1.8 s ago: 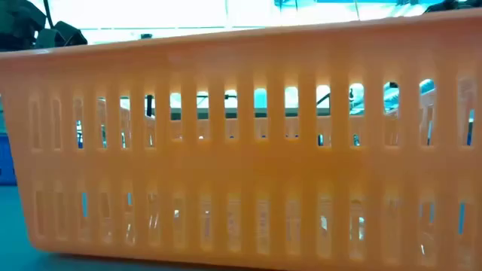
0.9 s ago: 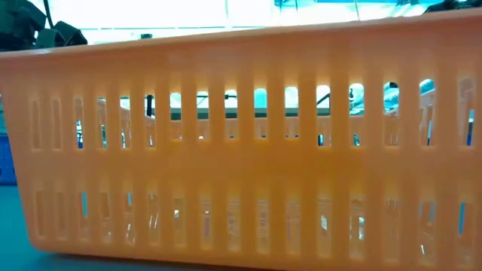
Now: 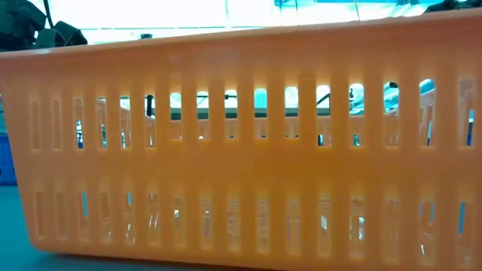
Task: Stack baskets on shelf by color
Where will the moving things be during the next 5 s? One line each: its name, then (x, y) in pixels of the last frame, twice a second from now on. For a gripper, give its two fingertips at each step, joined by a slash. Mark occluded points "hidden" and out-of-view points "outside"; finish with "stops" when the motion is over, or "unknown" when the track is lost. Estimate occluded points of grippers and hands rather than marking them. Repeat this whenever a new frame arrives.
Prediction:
robot's left gripper: (128, 83)/(127, 81) (128, 83)/(127, 81) (128, 83)/(127, 81) (129, 73)/(128, 71) (129, 59)/(128, 57) (124, 38)/(122, 35) (126, 47)/(125, 45) (136, 52)/(135, 51) (144, 15)/(144, 13) (166, 18)/(166, 17) (171, 23)/(171, 22)
robot's right gripper: (371, 60)/(371, 60) (371, 60)/(371, 60) (371, 55)/(371, 55) (372, 84)/(372, 84) (367, 96)/(367, 98) (373, 110)/(375, 110) (377, 142)/(379, 140) (386, 160)/(388, 157) (386, 156)/(386, 156) (354, 90)/(354, 90) (296, 74)/(296, 74)

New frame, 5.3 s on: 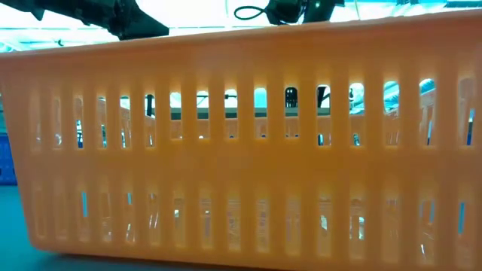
blue slotted basket: (461, 137) (461, 137) (461, 137) (461, 137) (461, 137) (461, 137) (461, 137) (437, 120) (370, 74) (285, 15) hidden
robot's left gripper: (169, 33)/(169, 31) (170, 27)/(171, 26) (169, 35)/(169, 33) (168, 37)/(169, 35) (168, 38)/(168, 36) (169, 22)/(170, 21) (169, 18)/(170, 17) (169, 23)/(170, 23) (169, 31)/(169, 30) (168, 29)/(169, 28) (165, 33)/(166, 33)
robot's right gripper: (297, 97)/(297, 97) (296, 94)/(296, 93) (294, 92)/(294, 91) (288, 76)/(287, 75) (340, 52)/(338, 59) outside outside outside (373, 43)/(373, 43) outside (240, 50)/(240, 50)

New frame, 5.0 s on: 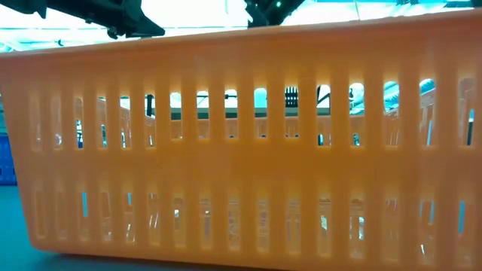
blue slotted basket: hidden (244, 87) (246, 96) stops
robot's left gripper: (165, 33)/(166, 33) (164, 36)/(165, 35) (164, 34)/(165, 33) (164, 33)/(165, 32) (164, 33)/(165, 32) (161, 29)/(162, 29) (154, 24)/(155, 23) (154, 24)/(155, 23) (154, 27)/(155, 26) (154, 26)/(155, 25) (150, 0)/(152, 0)
robot's right gripper: (240, 50)/(240, 50) (238, 69)/(238, 69) (238, 80)/(239, 80) (241, 85)/(242, 84) (236, 77)/(239, 78) (237, 51)/(239, 53) (273, 31)/(262, 38) (293, 26)/(276, 30) (442, 77)/(413, 85) (434, 57)/(428, 68) outside

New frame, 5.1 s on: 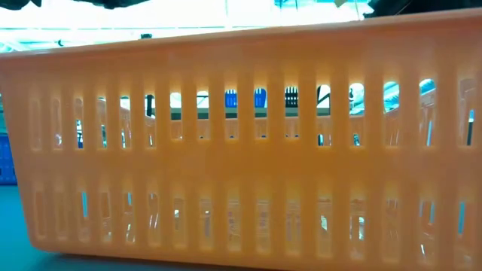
orange slotted basket: hidden hidden hidden hidden hidden hidden hidden (461, 132) (382, 75) (300, 48) (249, 65)
robot's left gripper: outside outside outside outside outside outside outside outside outside (143, 6)/(144, 5) (135, 9)/(137, 9)
robot's right gripper: outside outside outside outside outside outside outside outside (398, 22)/(398, 23) outside (211, 22)/(211, 22)

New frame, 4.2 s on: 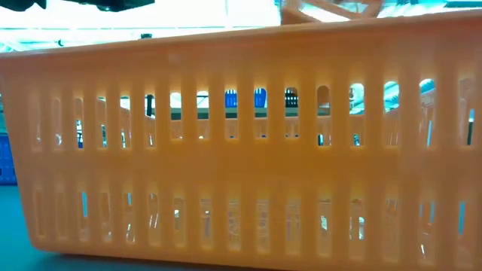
orange slotted basket: (330, 38) (279, 54) (229, 71) (197, 90) (192, 97) stops
robot's left gripper: (153, 1)/(155, 1) (137, 6)/(139, 6) (134, 9)/(135, 8) (133, 7)/(134, 7) (132, 4)/(134, 3) (132, 3)/(134, 3) (133, 9)/(135, 9) (138, 1)/(139, 0) outside (164, 44)/(165, 43) (164, 45)/(164, 43)
robot's right gripper: outside outside (202, 41)/(202, 41) (200, 73)/(200, 73) (200, 76)/(202, 76) (195, 52)/(198, 54) (214, 16)/(214, 22) (234, 59)/(231, 62) outside (292, 108)/(285, 101) (286, 148)/(276, 138)

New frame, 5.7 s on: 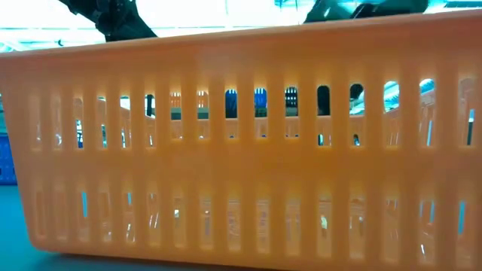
black slotted basket: (275, 120) (272, 18) (273, 2) (294, 84) (296, 89) (297, 94) (297, 95) (297, 95) (297, 95) hidden (297, 95)
robot's left gripper: (163, 47)/(164, 45) (165, 44)/(165, 43) (166, 45)/(167, 44) (165, 47)/(165, 46) (165, 47)/(165, 46) (165, 47)/(165, 46) (165, 47)/(165, 46) (162, 48)/(162, 46) (159, 42)/(159, 40) (143, 21)/(141, 18) (141, 18)/(139, 15)
robot's right gripper: (286, 138)/(286, 137) outside (272, 30)/(272, 30) (291, 62)/(291, 62) (292, 65)/(292, 65) (294, 66)/(294, 67) (279, 54)/(279, 56) (248, 53)/(247, 58) (233, 70)/(232, 87) (258, 111)/(256, 121) (276, 134)/(276, 135)

